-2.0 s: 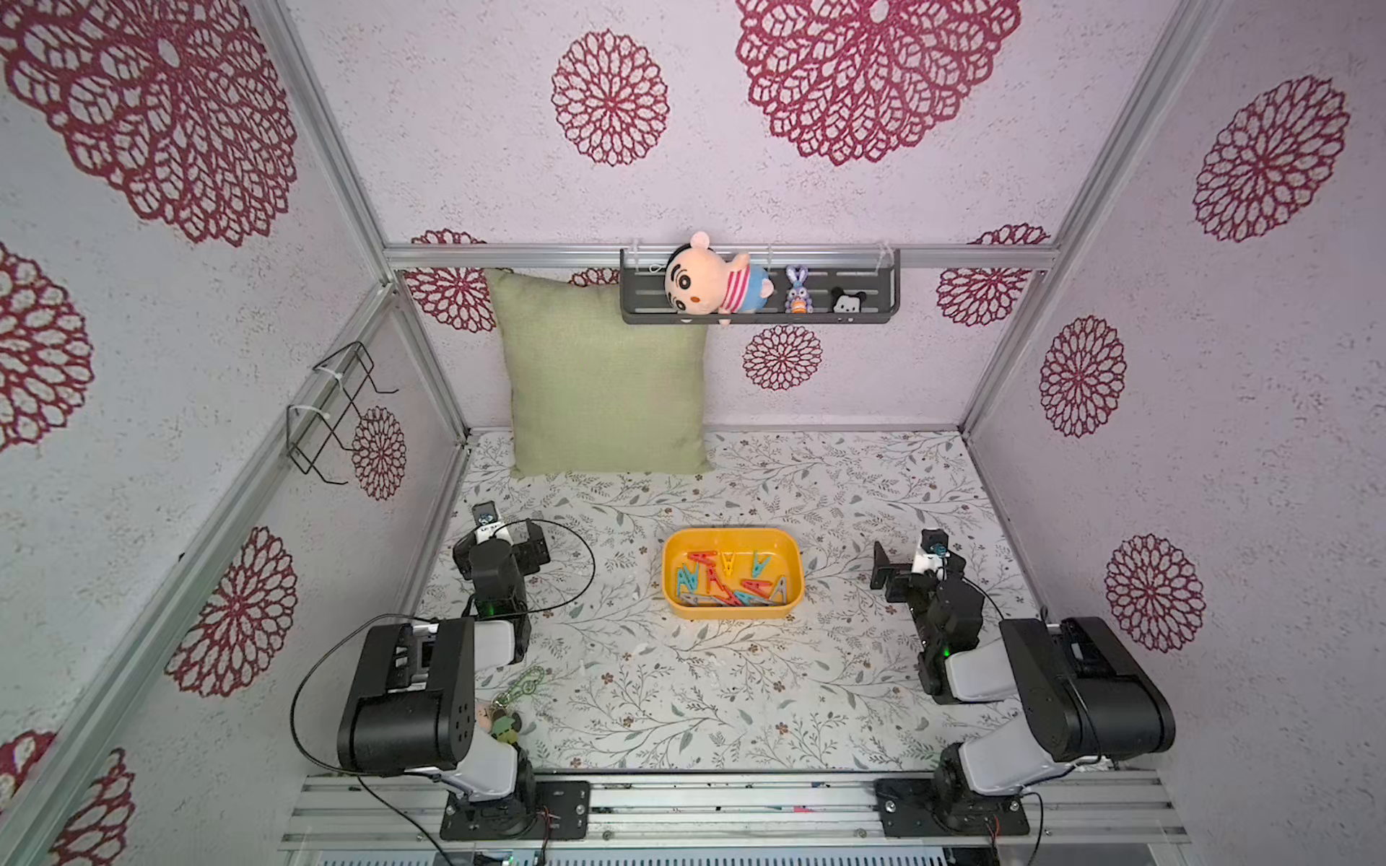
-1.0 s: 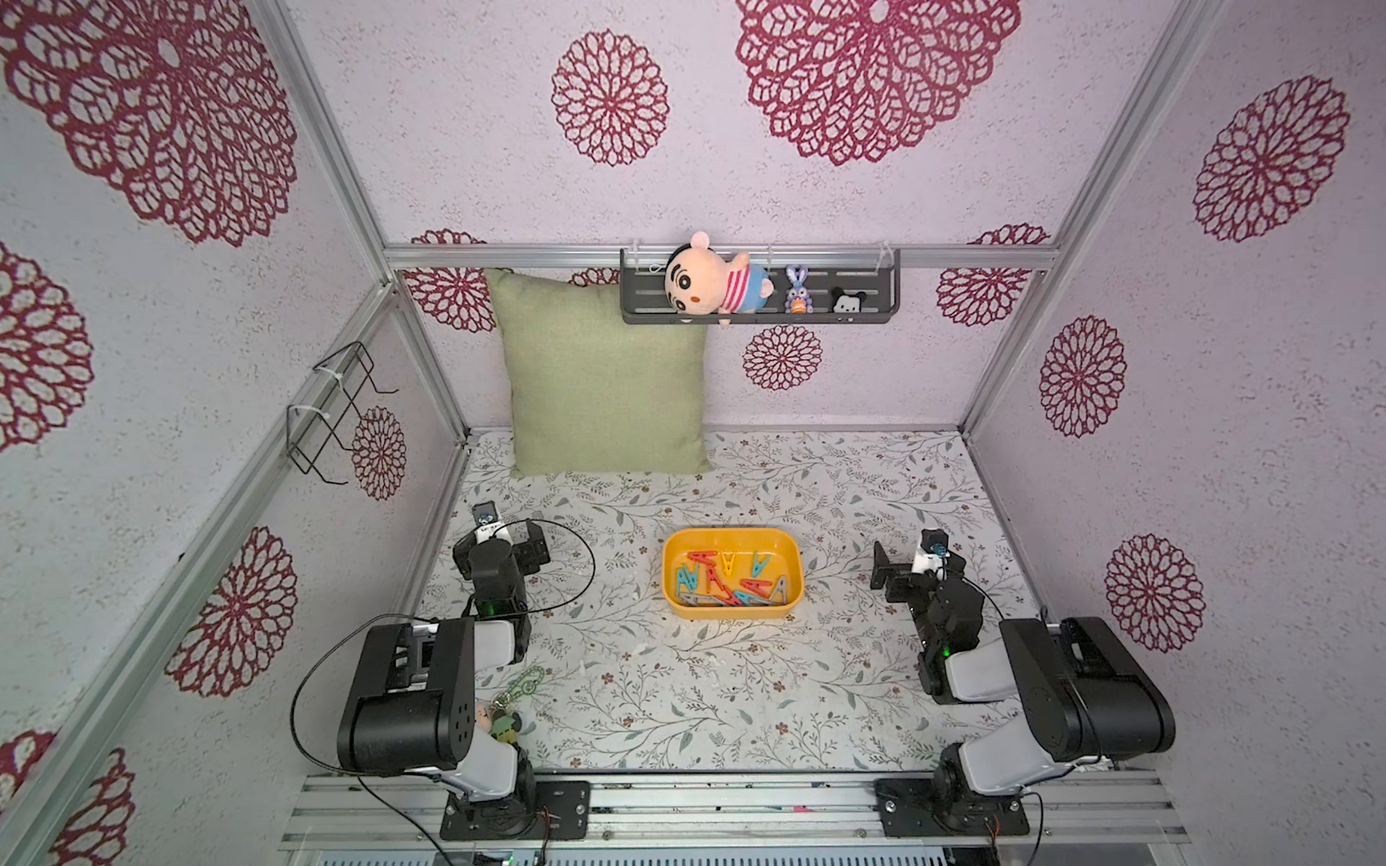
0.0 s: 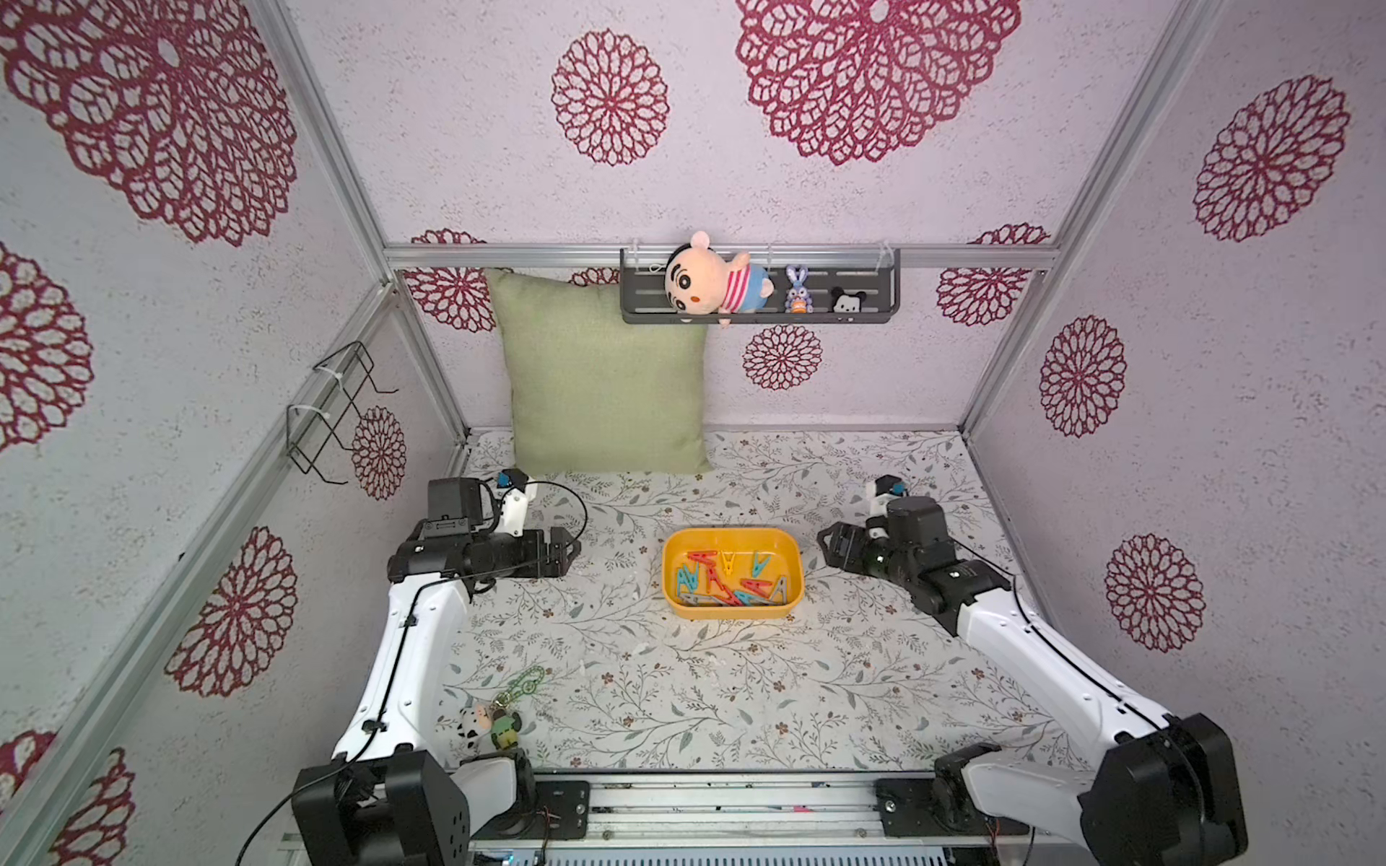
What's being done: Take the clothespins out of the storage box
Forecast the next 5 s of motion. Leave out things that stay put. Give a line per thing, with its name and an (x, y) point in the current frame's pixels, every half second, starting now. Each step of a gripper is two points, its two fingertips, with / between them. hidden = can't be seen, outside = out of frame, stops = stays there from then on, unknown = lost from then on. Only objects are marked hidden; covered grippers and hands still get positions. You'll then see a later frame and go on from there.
yellow storage box: (732, 572) (732, 572) (731, 573) (716, 599) (703, 661) stops
yellow clothespin: (728, 563) (728, 563) (727, 564) (712, 586) (697, 646) (695, 654) (695, 654) (695, 654) hidden hidden hidden
teal clothespin: (758, 565) (758, 565) (757, 566) (744, 584) (730, 646) (728, 654) (728, 654) hidden hidden hidden hidden
red clothespin: (715, 580) (715, 580) (714, 582) (698, 608) (680, 671) stops
red clothespin: (702, 559) (702, 559) (700, 560) (683, 584) (667, 644) stops
robot's left gripper: (528, 547)/(578, 546) (536, 566)/(584, 560) (559, 567)/(608, 567) (565, 566)/(615, 574) (582, 581)/(629, 596) (587, 586)/(632, 605) (599, 598)/(636, 621) stops
robot's right gripper: (821, 536)/(855, 544) (793, 568)/(815, 572) (794, 568)/(798, 569) (779, 587)/(783, 587) (771, 655)/(776, 655) (759, 629)/(780, 629) (708, 649)/(726, 646) (695, 651)/(708, 650) stops

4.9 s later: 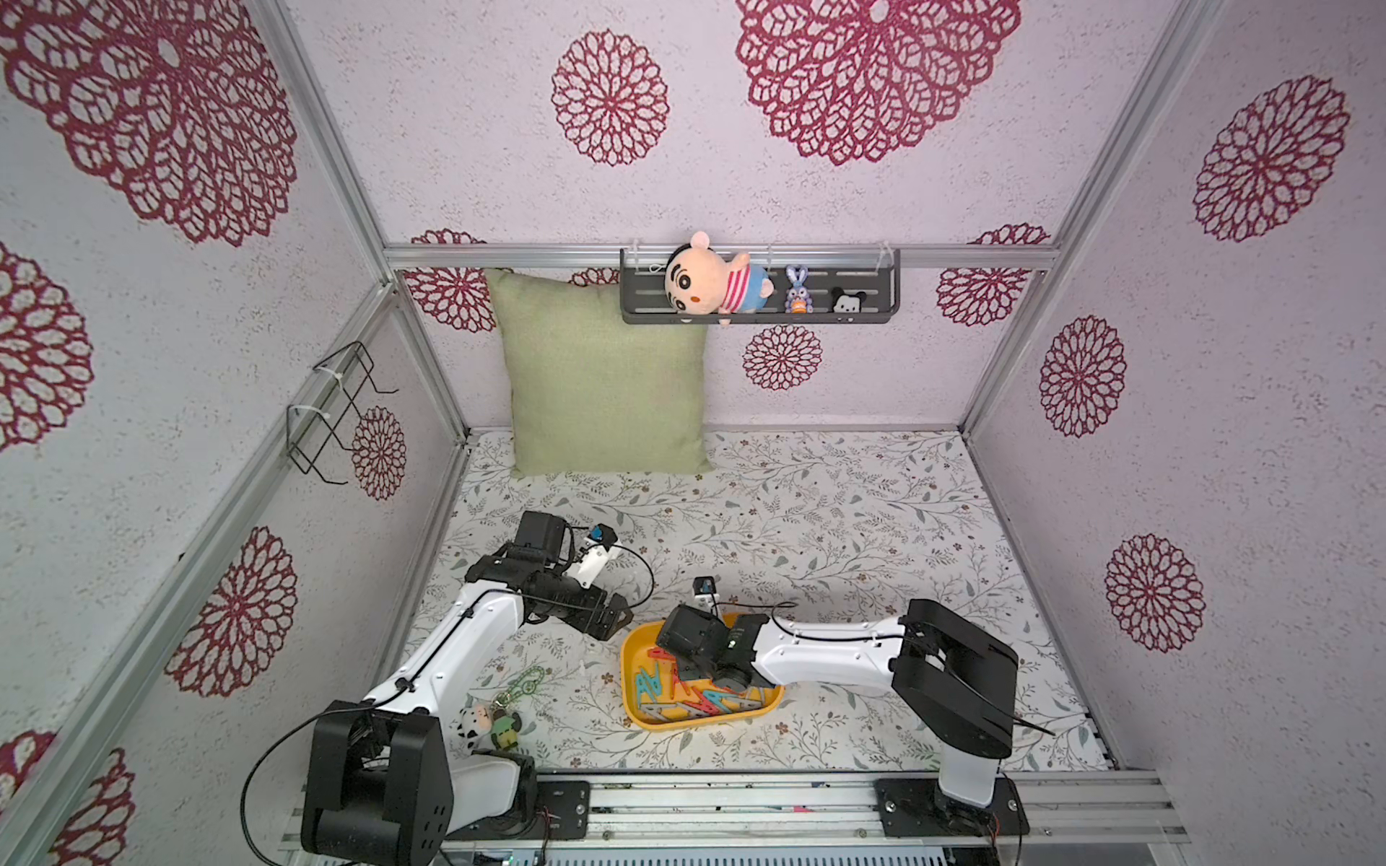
yellow clothespin: hidden hidden (825, 559) (832, 539) (825, 517) stops
robot's right gripper: (696, 650)/(698, 650) (703, 634)/(704, 634) (781, 558)/(783, 558) (841, 525)/(842, 526) (830, 504)/(832, 504) (825, 498)/(834, 499) (826, 478)/(837, 480) (746, 574)/(759, 574) (709, 640)/(720, 639) (718, 649)/(727, 648) (720, 651)/(729, 649)

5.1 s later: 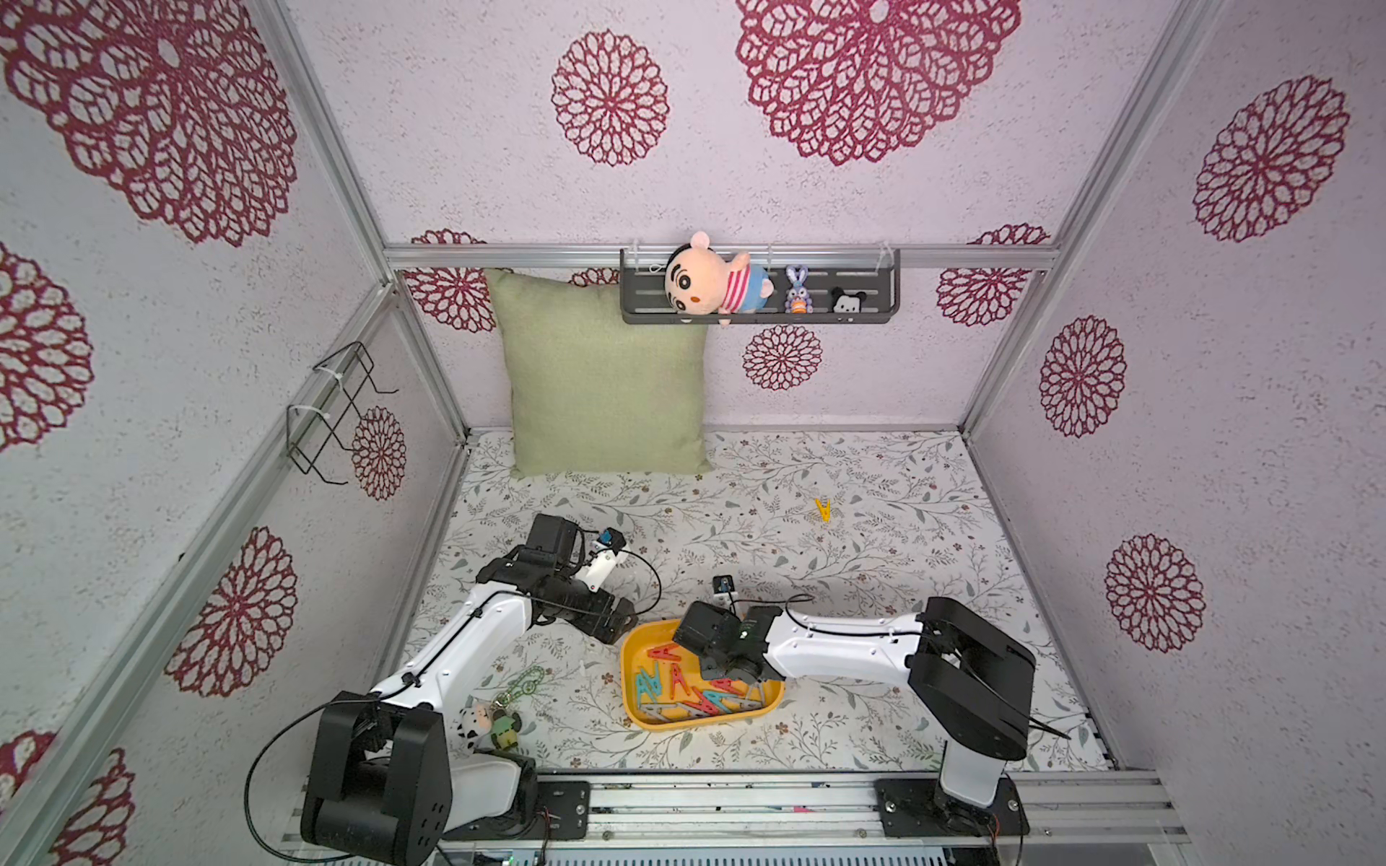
robot's right gripper: (720, 651)/(729, 650) (723, 655)/(726, 654) (711, 640)/(714, 640) (782, 564)/(785, 565) (848, 522)/(850, 522) (838, 508)/(841, 508) (838, 503)/(840, 503) (835, 504)/(844, 503) (836, 481)/(847, 480) (766, 503)/(780, 501) (677, 642)/(690, 635)

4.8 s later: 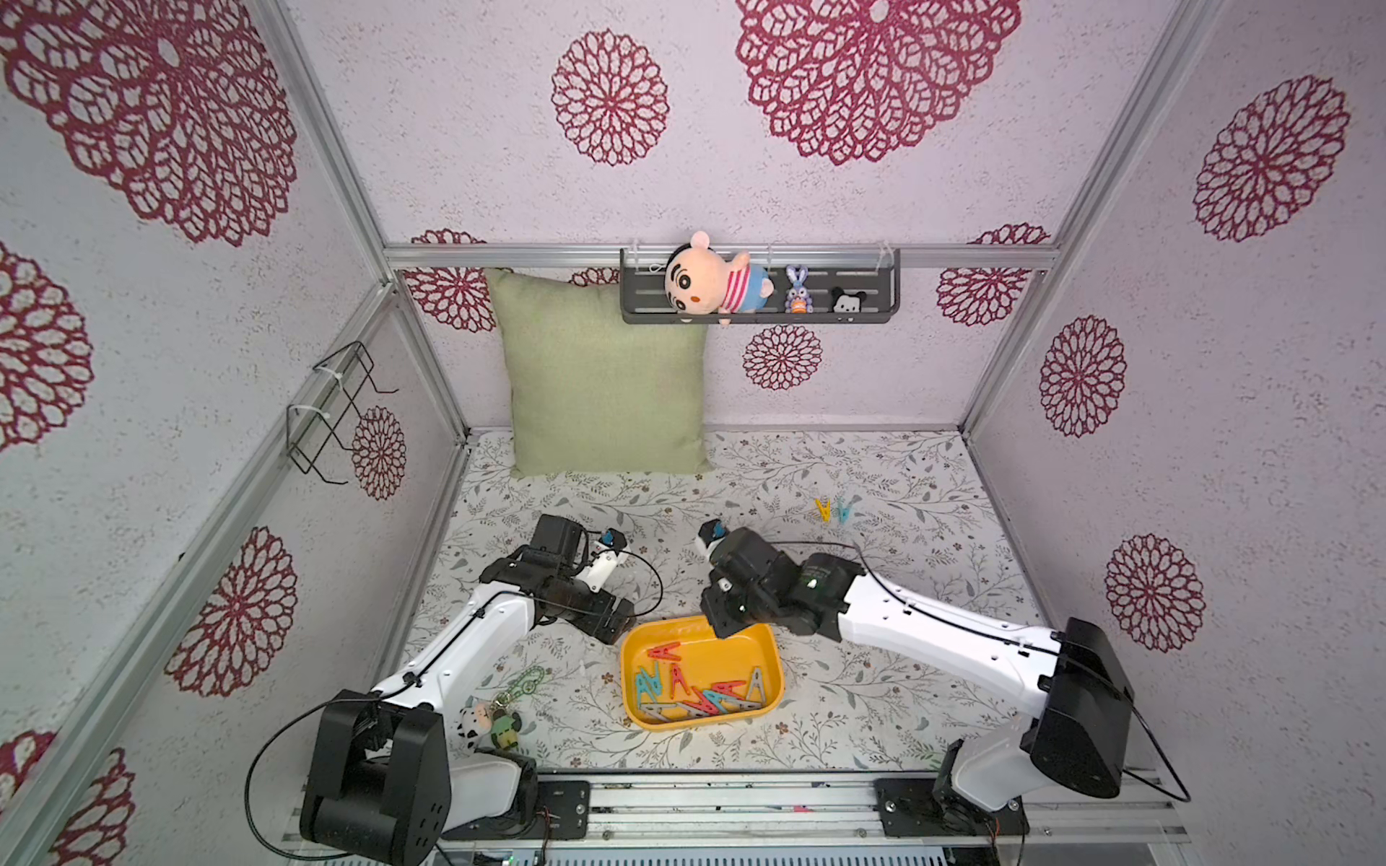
red clothespin: (678, 680) hidden hidden hidden hidden hidden hidden hidden (879, 539) (875, 513) (870, 510)
robot's right gripper: (704, 605)/(717, 599) (657, 672)/(669, 665) (661, 664)/(672, 659) (669, 674)/(684, 667) (674, 662)/(682, 659) (681, 653)/(689, 650) (707, 623)/(716, 621) (809, 557)/(817, 558) (872, 532)/(880, 534) (873, 498)/(880, 499) (865, 505)/(872, 506)

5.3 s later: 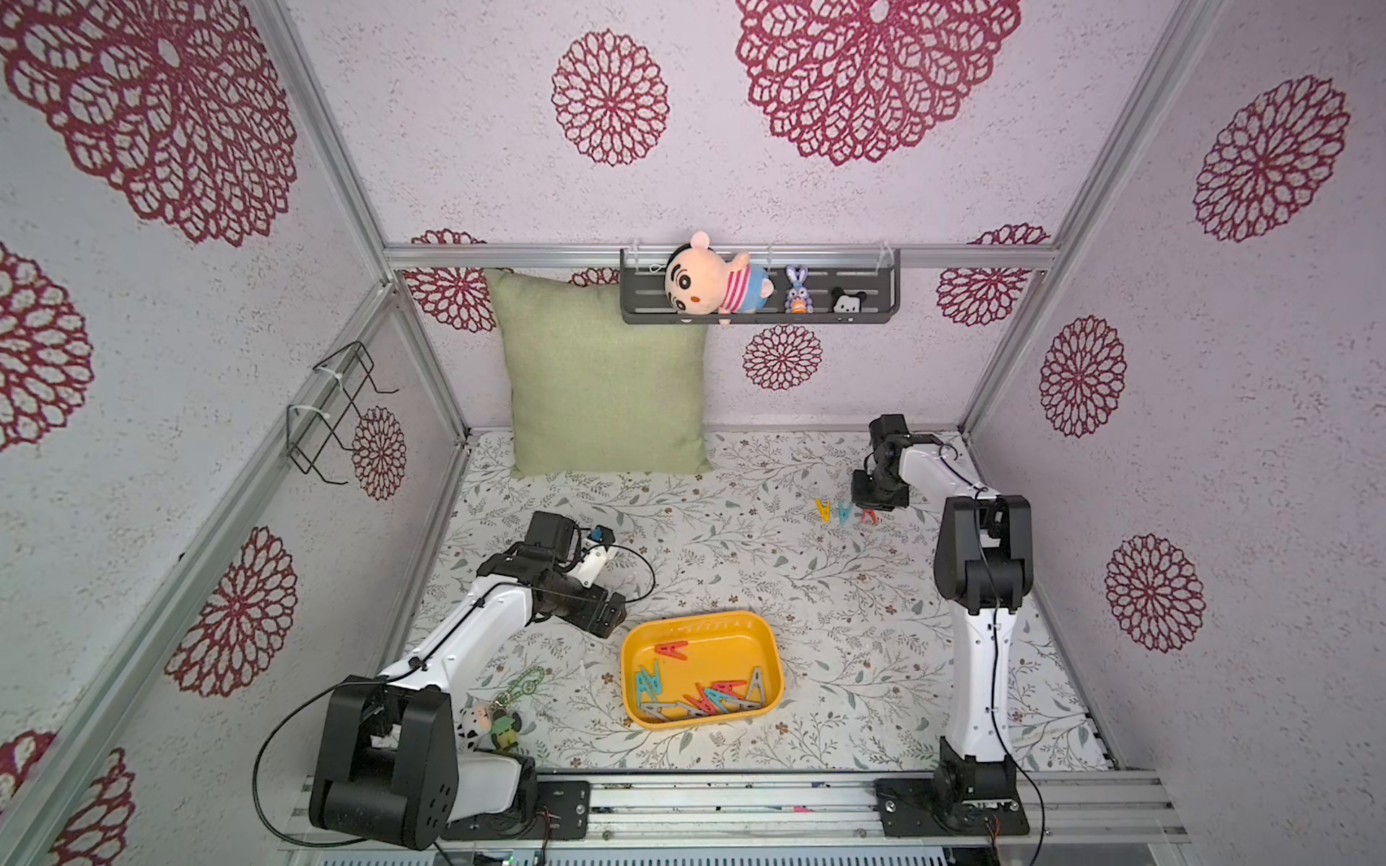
red clothespin: (671, 649) (671, 649) (671, 649) (671, 649) (671, 649) hidden hidden hidden hidden (721, 597) (775, 537)
robot's right gripper: (863, 504)/(870, 505) (859, 504)/(874, 505) (858, 475)/(876, 477) (737, 576)/(755, 568) (681, 660)/(694, 647) (668, 668)/(680, 653) (669, 671)/(681, 656) (674, 665)/(676, 663) (686, 656)/(687, 654) (697, 625)/(699, 623) (835, 536)/(837, 537)

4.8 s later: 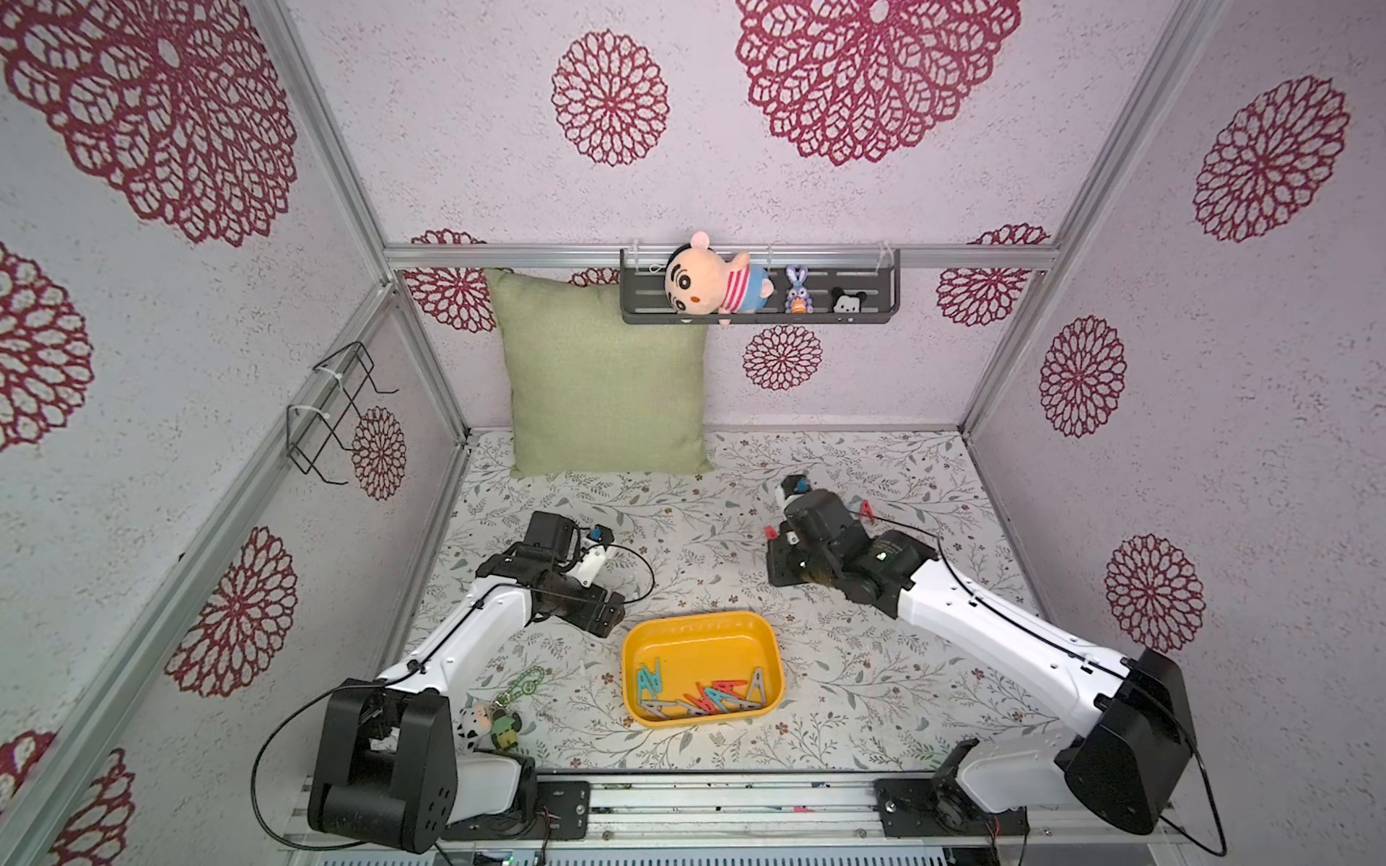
red clothespin: (775, 537) hidden hidden hidden hidden hidden hidden hidden (890, 513) stops
robot's left gripper: (576, 595)/(622, 616) (576, 595)/(621, 616) (577, 595)/(622, 616) (576, 593)/(622, 615) (576, 593)/(622, 615) (576, 593)/(622, 615) (576, 593)/(622, 615) (563, 590)/(610, 608) (546, 588)/(596, 601) stops
robot's right gripper: (769, 555)/(771, 555) (883, 541)/(885, 541) (886, 524)/(888, 524) (890, 522)/(891, 523) (887, 519)/(891, 520) (884, 519)/(896, 520) (880, 465)/(899, 466) (711, 587)/(729, 580) (649, 666)/(667, 659) stops

